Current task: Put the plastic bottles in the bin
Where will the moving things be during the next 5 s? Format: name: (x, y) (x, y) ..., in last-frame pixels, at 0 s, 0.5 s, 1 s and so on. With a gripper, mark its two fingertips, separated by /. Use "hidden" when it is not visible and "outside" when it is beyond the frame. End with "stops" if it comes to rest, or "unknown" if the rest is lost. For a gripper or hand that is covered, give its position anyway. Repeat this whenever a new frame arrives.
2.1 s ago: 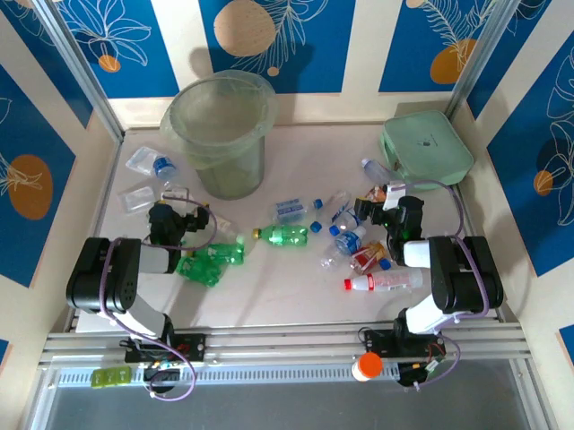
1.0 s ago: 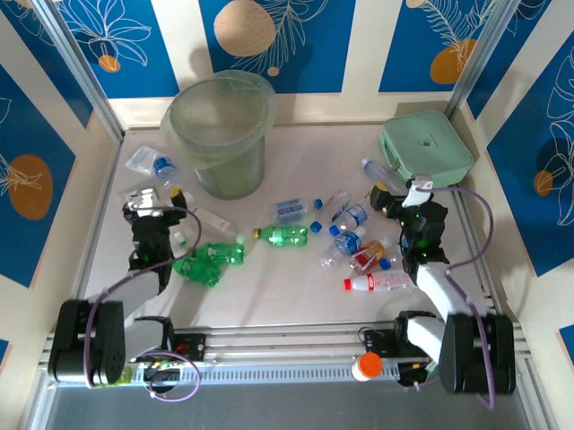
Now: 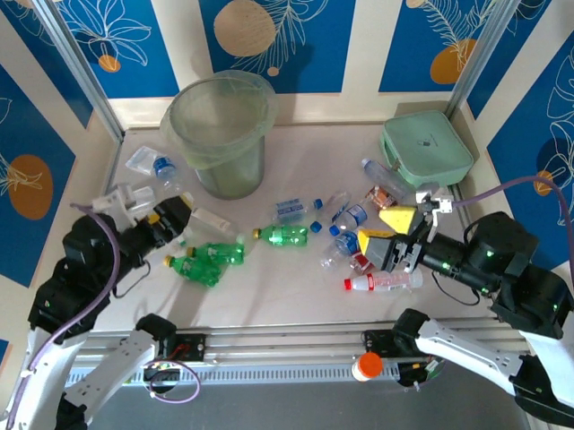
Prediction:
green bottle with yellow cap: (195, 270) (194, 270) (194, 270) (193, 270) (185, 263) (199, 186) (222, 84) (219, 105) (222, 127) (228, 153) (231, 173)
left gripper: (157, 211)/(186, 196) (170, 226)/(185, 224) (185, 243)/(184, 256) (197, 257)/(184, 282) (192, 253)/(182, 274) (201, 186)/(203, 196) (213, 97)/(233, 92) (212, 115)/(229, 102) (218, 134)/(236, 123) (216, 142)/(243, 119) (217, 139)/(243, 109)
right gripper: (358, 231)/(379, 213) (362, 242)/(372, 225) (366, 254)/(364, 238) (370, 263)/(358, 248) (373, 246)/(362, 231) (379, 241)/(368, 226) (387, 240)/(375, 224) (398, 242)/(388, 224) (393, 244)/(382, 227) (393, 245)/(382, 228) (397, 245)/(387, 226)

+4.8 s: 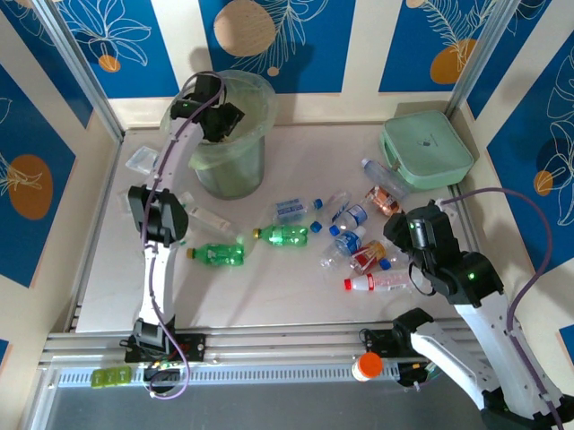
white bottle with red cap: (385, 281) (385, 281) (385, 281) (385, 281) (385, 281) (383, 276) (381, 269) (370, 249) (353, 219) (345, 208) (342, 208)
left gripper: (216, 141)/(244, 114) (219, 139)/(244, 106) (235, 168)/(253, 144) (242, 202)/(255, 182) (249, 237)/(257, 220) (255, 244)/(261, 230) (261, 237)/(268, 225) (276, 231)/(283, 222) (304, 237)/(312, 230) (318, 239)/(325, 235) (319, 239)/(326, 236)
right gripper: (396, 245)/(385, 228) (398, 244)/(387, 224) (387, 243)/(375, 225) (391, 264)/(380, 240) (394, 285)/(385, 255) (396, 286)/(387, 257) (396, 277)/(387, 253) (388, 254)/(378, 235) (371, 221)/(358, 204) (362, 209)/(348, 193) (361, 209)/(342, 189)

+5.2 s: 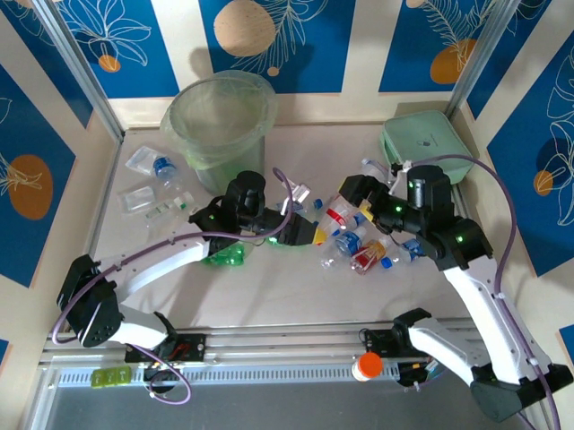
white bottle with red cap: (342, 209) (300, 141) (260, 100) (231, 106) (233, 119) (241, 131) (243, 135) (245, 141) stops
left gripper: (319, 239)/(326, 236) (288, 183)/(297, 179) (259, 142)/(269, 137) (238, 129)/(250, 121) (239, 129)/(249, 111) (243, 134)/(252, 97) (235, 123)/(247, 86) (226, 109)/(241, 73) (201, 135)/(220, 103) (175, 160)/(199, 133) (150, 185)/(178, 164)
right gripper: (361, 210)/(340, 188) (373, 219)/(353, 198) (378, 227)/(361, 207) (378, 233)/(362, 214) (380, 233)/(363, 214) (378, 231)/(360, 212) (379, 232)/(362, 214) (380, 233)/(364, 215) (377, 232)/(361, 215) (374, 232)/(358, 216) (371, 231)/(354, 216)

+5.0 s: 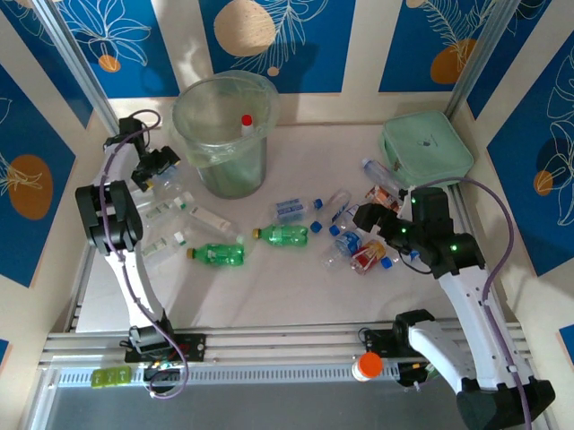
white bottle with red cap: (245, 141) (245, 141) (245, 141) (245, 141) (245, 141) (245, 141) (245, 141) (245, 141) (243, 144) (240, 152) hidden
blue-label bottle with white cap: (167, 174) (164, 169) (160, 164) (153, 147) (160, 111) (194, 94) (216, 100) (223, 113) (224, 121) hidden hidden
left gripper: (150, 185)/(178, 164) (150, 180)/(175, 161) (150, 174)/(171, 158) (145, 156)/(165, 144) (155, 123)/(174, 114) (189, 108)/(207, 102) (212, 111)/(228, 106) (217, 123)/(237, 115) (224, 130)/(248, 118) (245, 126)/(264, 111) (266, 194)/(276, 179)
right gripper: (371, 231)/(354, 216) (372, 230)/(355, 215) (372, 228)/(355, 213) (370, 232)/(352, 215) (366, 240)/(345, 221) (363, 243)/(339, 223) (360, 241)/(338, 221) (358, 238)/(337, 219) (360, 236)/(338, 218) (365, 234)/(344, 216) (368, 241)/(349, 223)

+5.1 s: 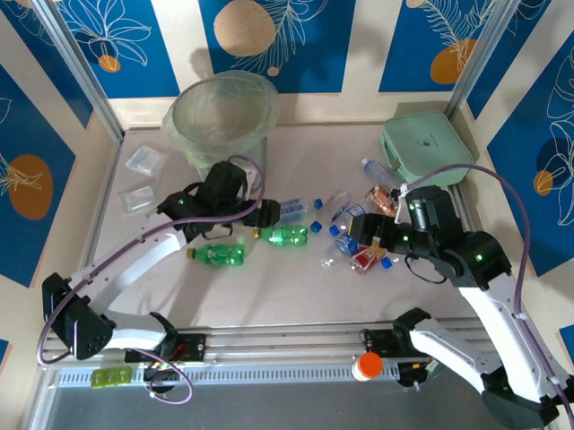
clear bottle with blue cap: (409, 251) (409, 251) (409, 251) (410, 251) (414, 247) (410, 235) (379, 227) (355, 224) (333, 222) (327, 218) (290, 169)
left gripper: (271, 221)/(279, 207) (268, 226)/(276, 211) (265, 231)/(273, 216) (265, 232)/(274, 218) (267, 233)/(275, 219) (272, 231)/(287, 226) (282, 220)/(307, 233) (306, 222)/(323, 225) (327, 224)/(336, 218) (323, 221)/(332, 217) (285, 173)/(298, 168)
right gripper: (369, 245)/(350, 227) (393, 250)/(373, 225) (421, 257)/(401, 224) (425, 256)/(408, 227) (426, 254)/(416, 231) (423, 240)/(413, 219) (392, 225)/(378, 205) (368, 220)/(351, 200) (349, 216)/(330, 194) (366, 217)/(341, 192) (377, 223)/(353, 198)

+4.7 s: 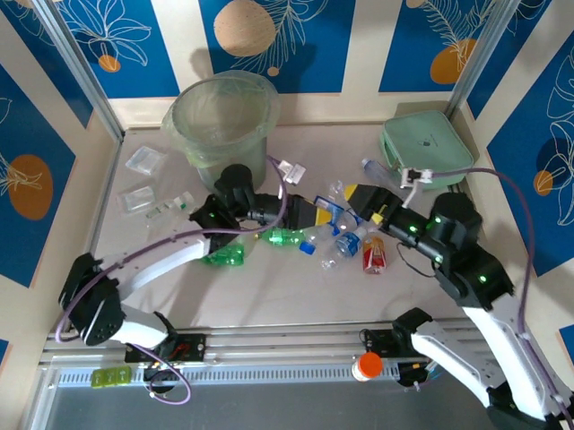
clear bottle with blue cap: (325, 217) (259, 127) (233, 99) (229, 109) (229, 120) hidden hidden (235, 135) stops
left gripper: (322, 220)/(331, 216) (253, 132)/(269, 126) (226, 105)/(244, 95) (222, 115)/(240, 102) (224, 134)/(248, 109) (237, 130)/(261, 108) (250, 126)/(274, 107) (261, 199)/(273, 183) (269, 225)/(278, 210) (272, 226)/(281, 212) (273, 226)/(283, 211)
right gripper: (371, 218)/(345, 191) (381, 228)/(360, 204) (383, 233)/(363, 210) (378, 235)/(359, 214) (374, 238)/(357, 217) (373, 239)/(355, 218) (372, 240)/(354, 220) (376, 252)/(352, 235) (385, 259)/(357, 242) (387, 259)/(361, 245) (382, 257)/(361, 246)

